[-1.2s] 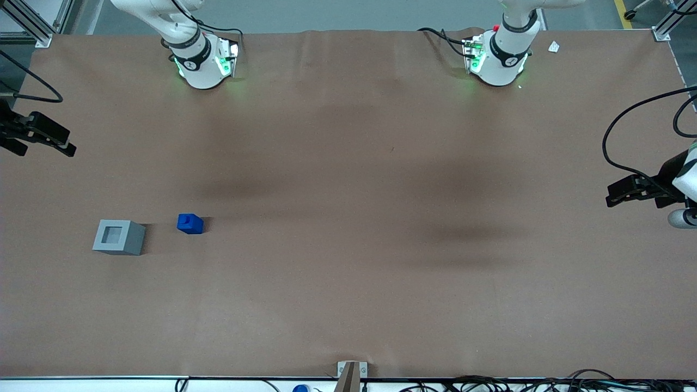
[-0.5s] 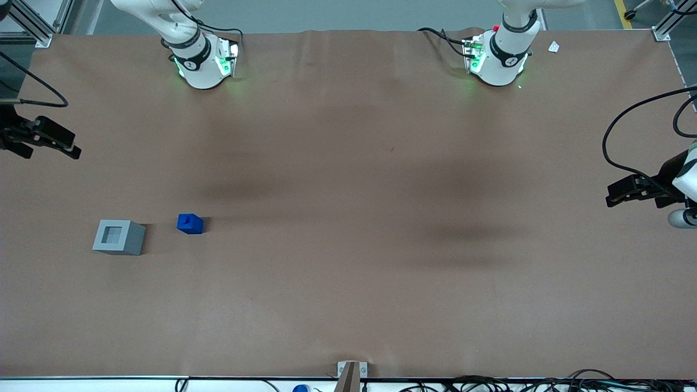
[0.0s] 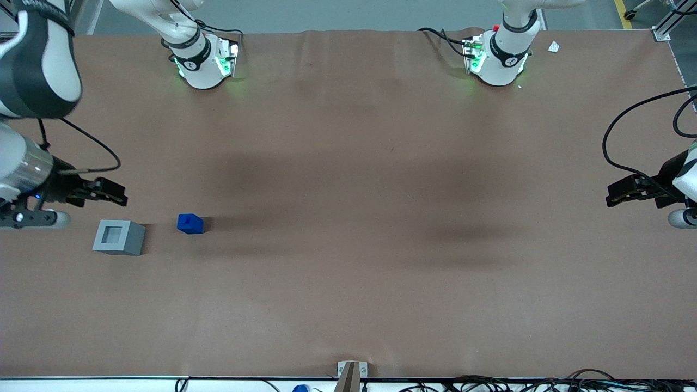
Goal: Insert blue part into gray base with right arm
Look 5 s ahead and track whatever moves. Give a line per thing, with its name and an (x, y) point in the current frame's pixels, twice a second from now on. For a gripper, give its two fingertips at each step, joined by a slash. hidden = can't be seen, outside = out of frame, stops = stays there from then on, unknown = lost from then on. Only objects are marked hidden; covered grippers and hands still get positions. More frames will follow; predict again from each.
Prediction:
blue part: (190, 223) (190, 223) (190, 223) (190, 223) (190, 223) (192, 224) (172, 226) (143, 229) (121, 230) (109, 230) (106, 232)
gripper: (86, 203)/(125, 202) (130, 222)/(164, 221) (156, 226)/(187, 224) (171, 225)/(199, 224) (179, 225)/(201, 224) (183, 224)/(198, 223) (176, 226)/(191, 225) (128, 227)/(145, 228) (106, 229)/(123, 230) (96, 229)/(113, 230) (91, 231)/(107, 232)

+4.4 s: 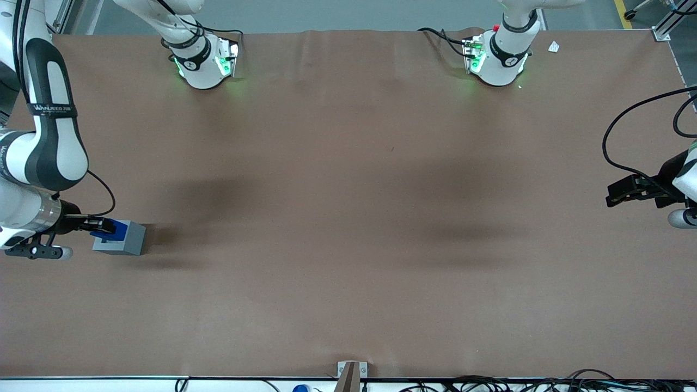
gripper: (97, 229)/(114, 230) (92, 230)/(108, 231) (89, 233)/(106, 233) (90, 232)/(106, 233) (91, 232)/(107, 233) (93, 232)/(109, 233) (92, 232)/(112, 233) (80, 229)/(111, 230) (32, 201)/(71, 200) (18, 151)/(62, 150) (42, 118)/(85, 116)

